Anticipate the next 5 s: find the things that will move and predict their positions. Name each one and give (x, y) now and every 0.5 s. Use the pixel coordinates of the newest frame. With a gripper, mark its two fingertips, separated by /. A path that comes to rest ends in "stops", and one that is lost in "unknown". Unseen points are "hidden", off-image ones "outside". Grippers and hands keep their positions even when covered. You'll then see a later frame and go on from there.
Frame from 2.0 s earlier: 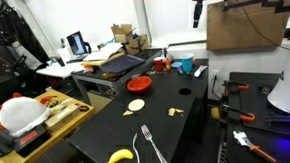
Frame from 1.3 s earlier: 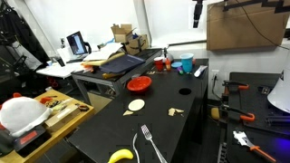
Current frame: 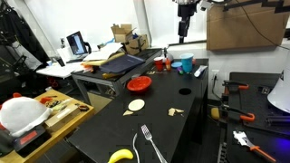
gripper: (184, 37)/(181, 42) (177, 51)/(173, 58) (171, 67)/(165, 75) (163, 82)/(156, 91) (159, 98)/(150, 108) (156, 111)/(145, 124) (161, 119)/(150, 135) (162, 126)/(148, 143) (164, 132)/(149, 147) (158, 137)/(149, 145) (153, 142)/(152, 143)

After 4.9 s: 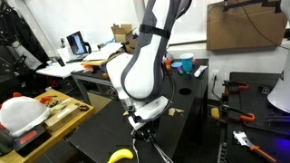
silver fork: (155, 144) (156, 126) (160, 103) (168, 78) (177, 62) (184, 54) (182, 55) (177, 58) (176, 59) (172, 61) (166, 65)
gripper: (153, 142)/(152, 143) (154, 130)/(152, 131) (158, 101)/(157, 101) (167, 76)/(166, 77) (175, 60)/(174, 61) (182, 54)/(181, 55) (179, 55)/(179, 56) (174, 59)/(174, 59) (174, 59)/(174, 60) (169, 60)/(169, 61) (163, 65)/(163, 65)

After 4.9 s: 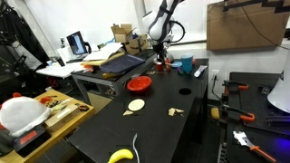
silver fork: (166, 64) (164, 67) (162, 69) (160, 71) stops
gripper: (164, 64)/(164, 64) (163, 67)/(163, 67) (161, 69)/(161, 69) (159, 70)/(159, 71) (158, 68)/(157, 72) (150, 66)/(149, 71) (145, 68)/(144, 73) (140, 73)/(139, 79) (136, 82)/(134, 89) (132, 89)/(128, 97) (133, 91)/(128, 99)

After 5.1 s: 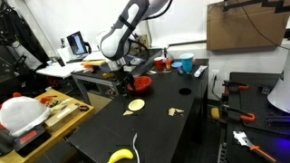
gripper: (134, 90)/(128, 98) (134, 90)/(128, 99) (133, 92)/(127, 100) (130, 99)/(120, 110) (131, 106)/(118, 119) (134, 117)/(117, 131) (137, 131)/(118, 147) (141, 137)/(122, 154) (147, 141)/(128, 158) (146, 147)/(134, 158) (141, 152)/(139, 154)

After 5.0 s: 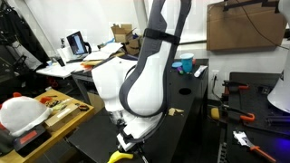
silver fork: (139, 150) (143, 138) (147, 126) (157, 115) (163, 104) (165, 109) (165, 113) stops
gripper: (141, 152)/(139, 154) (139, 149)/(138, 150) (144, 126)/(143, 127) (155, 113)/(154, 114) (161, 103)/(160, 104) (162, 97)/(160, 104) (158, 97)/(154, 113) (149, 102)/(140, 118) (156, 101)/(145, 115) (163, 100)/(154, 114) (167, 101)/(159, 113)

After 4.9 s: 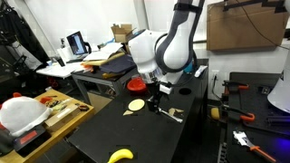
silver fork: (165, 113) (165, 113) (165, 113) (165, 113) (161, 114) (154, 111) (147, 103) (144, 100) (148, 93) (155, 83) (161, 75)
gripper: (166, 101)/(158, 113) (168, 102)/(161, 114) (170, 106)/(163, 118) (168, 111)/(164, 118) (160, 114)/(160, 115) (153, 112)/(152, 113) (146, 103)/(146, 104) (144, 99)/(143, 100) (146, 98)/(145, 99) (154, 84)/(154, 85) (161, 75)/(160, 75)

